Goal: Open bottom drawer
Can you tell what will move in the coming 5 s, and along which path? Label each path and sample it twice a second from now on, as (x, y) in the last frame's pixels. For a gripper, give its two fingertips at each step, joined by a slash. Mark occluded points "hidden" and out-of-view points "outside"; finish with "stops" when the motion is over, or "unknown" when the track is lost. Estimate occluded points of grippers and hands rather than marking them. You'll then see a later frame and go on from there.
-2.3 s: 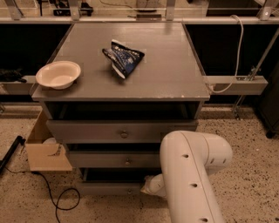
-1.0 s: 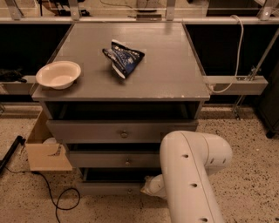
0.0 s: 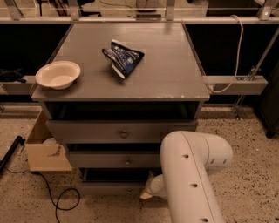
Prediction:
gray drawer with small knob: (126, 182) (126, 182) (126, 185) (126, 185) (126, 185) (126, 185) (126, 185) (126, 185) (126, 187) stops
white robot gripper: (141, 197)/(150, 173) (143, 192)/(148, 179) (144, 196)/(149, 186) (144, 196)/(149, 186) (144, 196)/(149, 186) (145, 196)/(150, 185) (145, 196)/(150, 185) (145, 197)/(150, 186) (146, 201)/(150, 189) (146, 204)/(151, 192) (146, 205)/(151, 193)

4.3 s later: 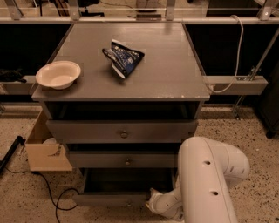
white robot gripper: (146, 203)/(151, 192) (146, 204)/(151, 193) (146, 205)/(151, 193) (146, 206)/(151, 194) (146, 206)/(151, 195) (147, 206)/(152, 195) (147, 207)/(152, 195) (147, 207)/(152, 195) (147, 208)/(152, 196) (147, 209)/(152, 197) (147, 211)/(152, 199)

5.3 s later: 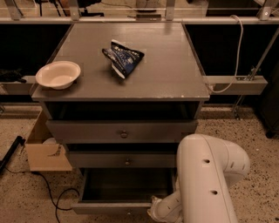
white robot gripper: (147, 211)/(152, 199) (147, 211)/(152, 199) (147, 211)/(152, 199) (147, 212)/(152, 199) (146, 213)/(152, 199) (145, 221)/(154, 197) (147, 221)/(157, 194) (146, 220)/(155, 197) (148, 215)/(154, 199) (149, 213)/(154, 199) (149, 212)/(154, 199)

